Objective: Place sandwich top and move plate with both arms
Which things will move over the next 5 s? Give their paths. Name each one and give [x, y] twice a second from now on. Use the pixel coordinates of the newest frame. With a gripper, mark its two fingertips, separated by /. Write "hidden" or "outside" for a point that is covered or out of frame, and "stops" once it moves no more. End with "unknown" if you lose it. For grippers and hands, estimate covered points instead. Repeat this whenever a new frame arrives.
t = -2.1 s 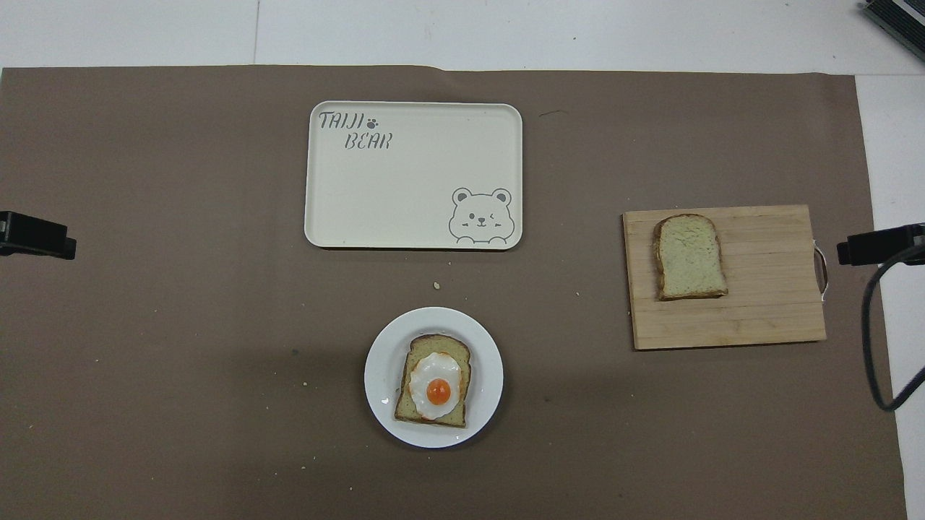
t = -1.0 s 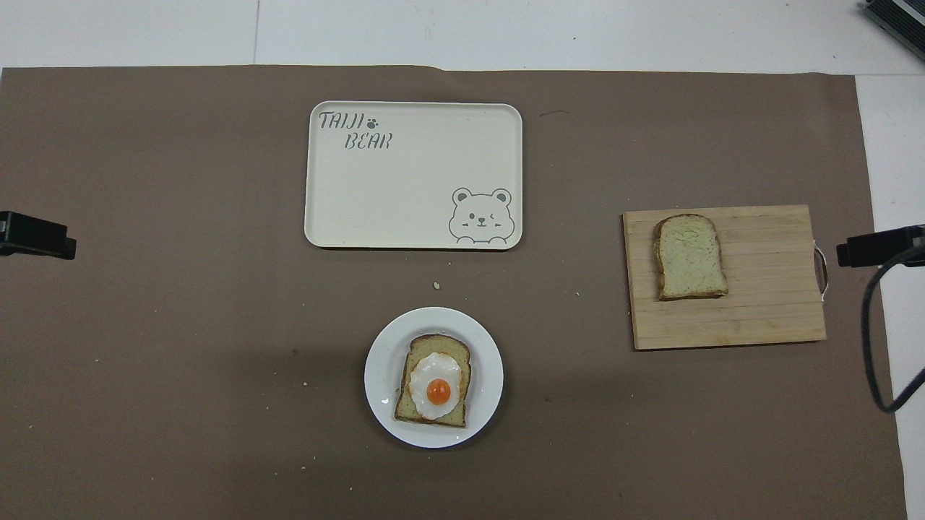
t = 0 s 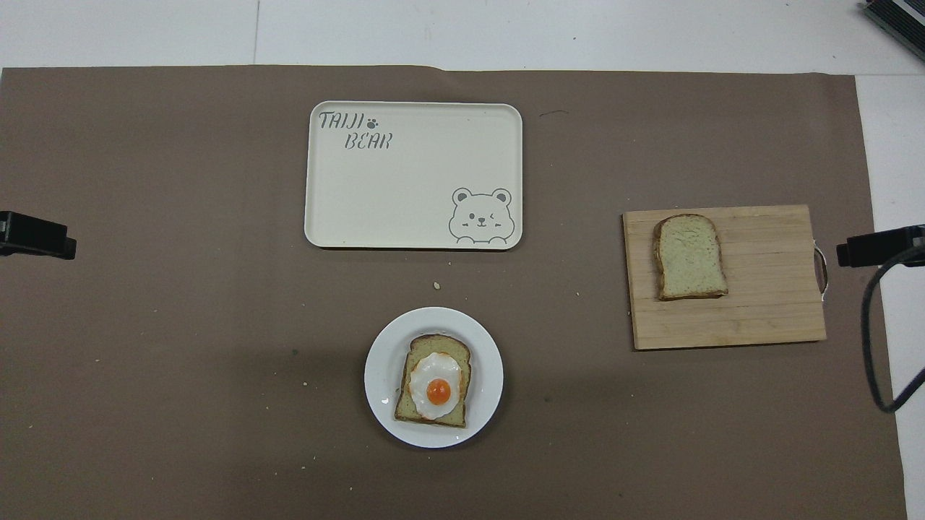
robot's right gripper: outside/[846, 254] outside/[846, 254] outside/[846, 254] outside/[846, 254] outside/[846, 254] outside/[846, 254] outside/[846, 254] outside/[846, 253] [885, 223]/[803, 232] [820, 209]/[748, 220] [756, 216]/[696, 226]

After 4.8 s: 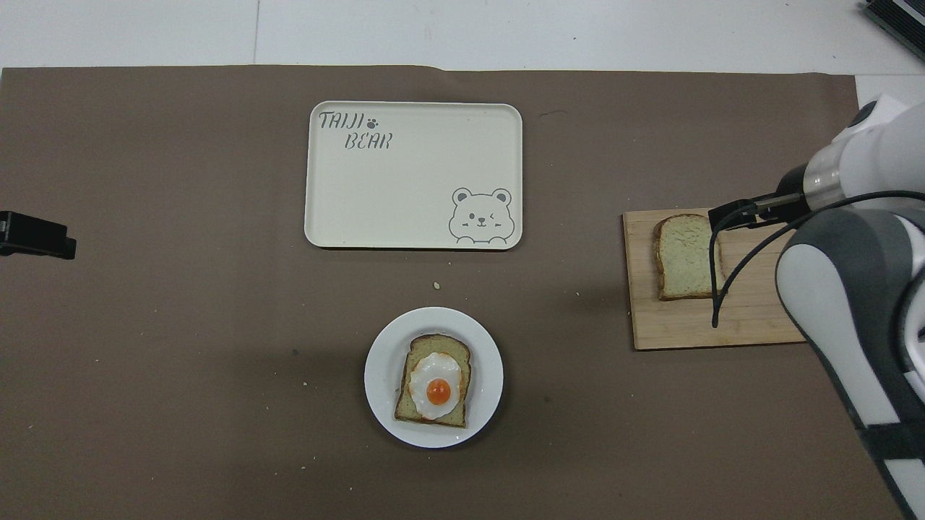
plain bread slice: [691, 257] [691, 257] [691, 257] [691, 257] [691, 257] [691, 257] [693, 257] [694, 257] [696, 256] [701, 257] [671, 268]
robot's right gripper: [775, 214]/[711, 224] [745, 222]/[688, 231] [744, 241]/[694, 245] [736, 244]/[691, 247] [731, 247]/[694, 248] [717, 249]/[697, 250] [713, 249]/[705, 249] [711, 248]/[707, 249] [716, 246]/[712, 246] [728, 251]/[725, 251] [691, 262]/[688, 262]

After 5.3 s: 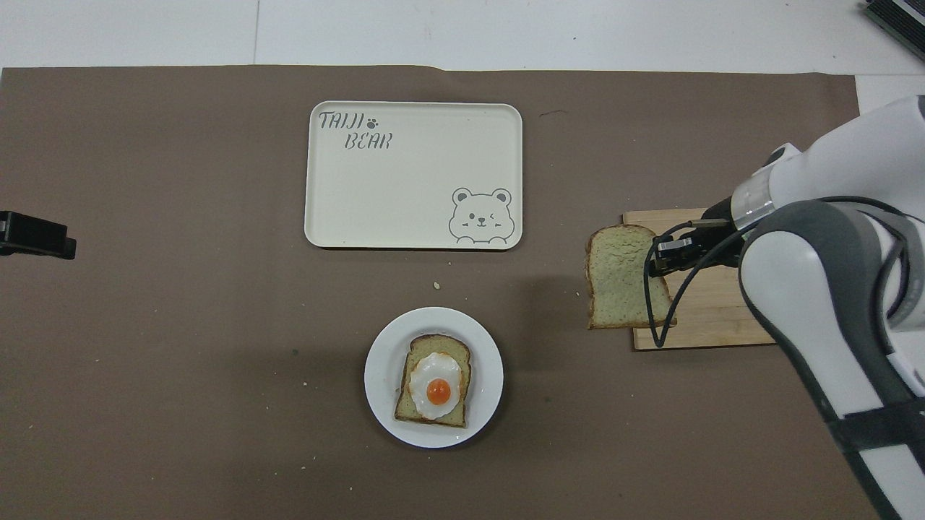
plain bread slice: [629, 277] [583, 283] [497, 310] [452, 334] [422, 361] [427, 373] [429, 378] stops
robot's right gripper: [649, 270]/[645, 270] [583, 279]/[578, 279] [531, 305]/[527, 305] [473, 330]/[469, 330] [446, 350]/[442, 351] [460, 369]/[456, 370] [462, 370]/[441, 371] [486, 336]/[432, 336] [558, 286]/[500, 285] [604, 272]/[543, 268] [700, 271]/[636, 266]

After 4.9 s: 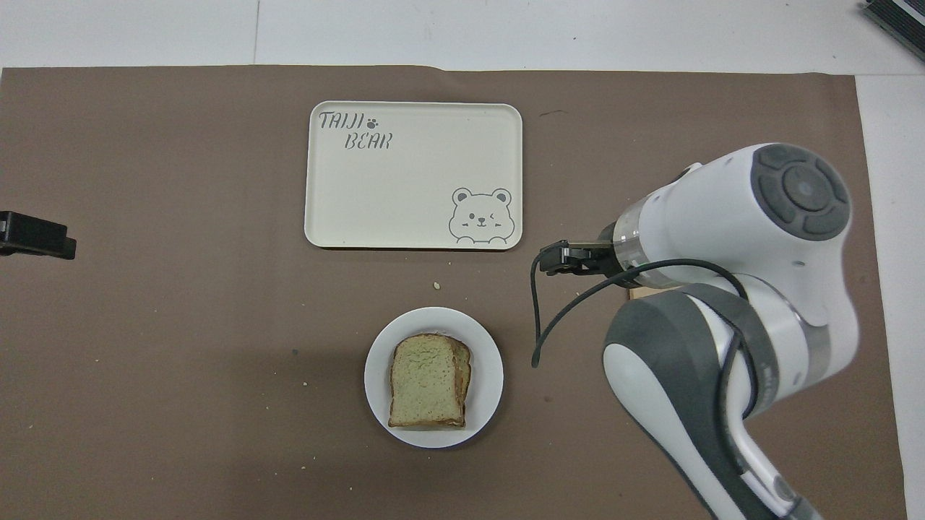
plain bread slice: [426, 381] [426, 381] [426, 381] [426, 381] [426, 381] [426, 381] [426, 381] [422, 381] [407, 373] [397, 341] [382, 287]
white round plate: [434, 377] [434, 377] [434, 377] [434, 377] [434, 377] [434, 377] [434, 377] [434, 377] [434, 371] [428, 338] [415, 286]
bread slice with fried egg: [434, 381] [434, 381] [434, 381] [434, 381] [434, 381] [434, 381] [434, 381] [434, 382] [435, 375] [429, 343] [417, 291]
robot's left gripper: [65, 250]/outside [98, 254]/[16, 255] [193, 264]/[136, 267] [282, 290]/[240, 287] [349, 337]/[315, 331] [378, 368]/[347, 360] [396, 378]/[373, 372] [389, 373]/[385, 373] [384, 364]/[381, 364] [375, 341]/[373, 341] [364, 292]/[362, 292]
robot's right gripper: [671, 269]/[607, 263] [769, 269]/[700, 261] [838, 265]/[766, 260] [907, 254]/[827, 246] outside/[875, 254] outside/[867, 257] outside/[863, 267] outside/[861, 268] outside/[860, 268] outside/[851, 269] outside/[847, 269]

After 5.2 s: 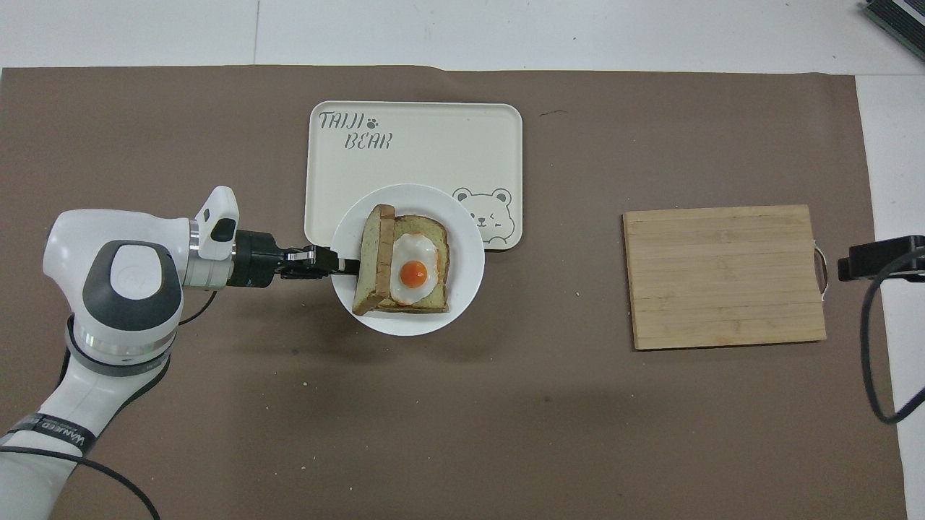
plain bread slice: [374, 260] [365, 203] [374, 173] [380, 168] [391, 166] [400, 168] stops
white round plate: [408, 260] [396, 203] [397, 174] [402, 168] [407, 166] stops
bread slice with fried egg: [410, 264] [399, 208] [400, 180] [404, 174] [409, 172] stops
robot's left gripper: [355, 265]/[353, 266] [343, 206]/[341, 207] [349, 181]/[347, 182] [355, 179]/[353, 180] [360, 171]/[349, 178] [350, 143]/[326, 162] [315, 124]/[284, 149] [224, 138]/[172, 150] [134, 160]/[61, 169] [32, 193]/outside [61, 221]/outside
robot's right gripper: outside/[847, 269] outside/[847, 269] outside/[847, 269] outside/[847, 269] outside/[847, 269] outside/[847, 269] outside/[847, 268] [924, 267]/[836, 265] [917, 267]/[828, 266] [919, 267]/[830, 266] outside/[837, 271]

